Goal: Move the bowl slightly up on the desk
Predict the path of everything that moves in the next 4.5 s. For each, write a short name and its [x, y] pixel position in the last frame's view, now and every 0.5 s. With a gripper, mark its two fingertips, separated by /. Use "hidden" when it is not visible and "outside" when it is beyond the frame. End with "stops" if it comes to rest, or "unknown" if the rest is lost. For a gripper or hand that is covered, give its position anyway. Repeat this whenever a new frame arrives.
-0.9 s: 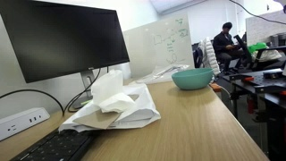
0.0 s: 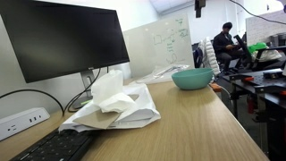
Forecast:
teal bowl: [193, 79] [193, 79] [193, 79] [194, 79] [193, 76] [174, 70] [159, 74] [149, 77] [145, 80] [146, 81]
gripper: [198, 17]/[202, 7] [200, 49]/[200, 47] [208, 64]/[207, 67] [204, 75]/[203, 77] [197, 74]/[197, 74] [181, 64]/[181, 64] [169, 67]/[168, 68] [158, 76]/[157, 76] [159, 75]/[155, 76] [165, 57]/[156, 58]

